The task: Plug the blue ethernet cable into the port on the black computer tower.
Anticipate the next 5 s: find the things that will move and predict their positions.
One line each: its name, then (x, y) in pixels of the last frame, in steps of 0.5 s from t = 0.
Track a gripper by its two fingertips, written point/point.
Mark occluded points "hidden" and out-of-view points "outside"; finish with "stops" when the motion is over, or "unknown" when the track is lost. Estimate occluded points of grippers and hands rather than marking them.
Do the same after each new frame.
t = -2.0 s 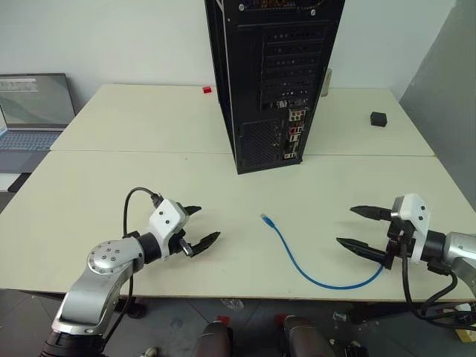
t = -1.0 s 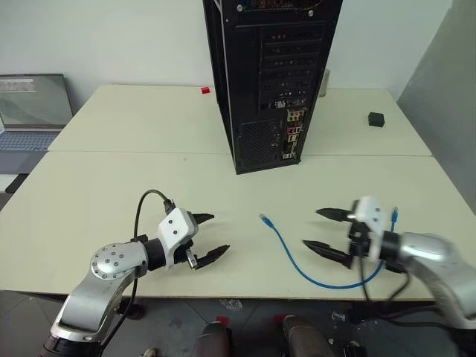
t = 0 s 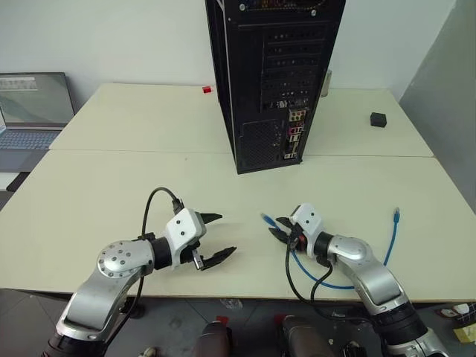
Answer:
blue ethernet cable: (335, 259) (343, 249) (337, 245) (335, 247) (336, 245) (337, 244) (337, 239) stops
left gripper: (222, 216)/(237, 247) (231, 221)/(243, 253) (248, 229)/(252, 257) (247, 239)/(251, 248) (251, 233)/(253, 241) (254, 227)/(254, 235) (254, 216)/(250, 229) (251, 212)/(246, 225) stops
right gripper: (276, 219)/(269, 228) (271, 224)/(272, 231) (258, 234)/(260, 239) (257, 237)/(258, 242) (267, 225)/(267, 239) (277, 213)/(277, 236) (270, 209)/(266, 229) (257, 213)/(252, 232) (257, 214)/(252, 230) (256, 218)/(254, 225) (256, 220)/(255, 226)

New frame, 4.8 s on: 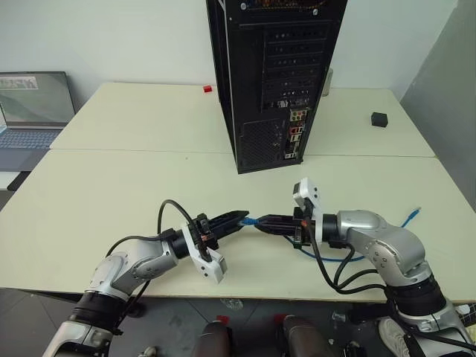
blue ethernet cable: (335, 236) (335, 237) (352, 215) (360, 204) (360, 202) (358, 201) (357, 201) (356, 200) (355, 199) stops
left gripper: (249, 212)/(245, 225) (248, 208)/(251, 228) (241, 171)/(261, 189) (235, 152)/(263, 168) (232, 147)/(262, 163) (238, 149)/(269, 166) (242, 152)/(274, 169) stops
right gripper: (256, 219)/(254, 225) (257, 222)/(256, 227) (293, 169)/(290, 173) (308, 144)/(304, 148) (306, 140)/(302, 144) (304, 139)/(299, 143) (303, 137)/(299, 141) (302, 137)/(298, 141) (301, 136)/(297, 140) (300, 135)/(295, 138) (298, 133)/(294, 137)

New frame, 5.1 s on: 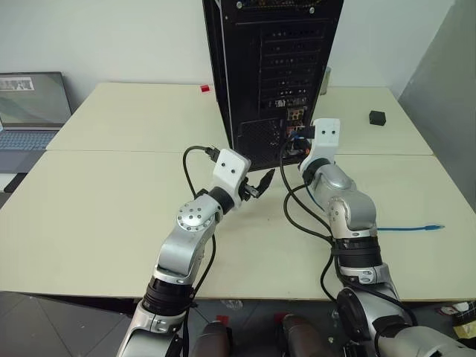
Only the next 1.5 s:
right gripper: (298, 133)/(294, 137) (296, 132)/(291, 135) (295, 131)/(286, 135) (301, 129)/(283, 135)

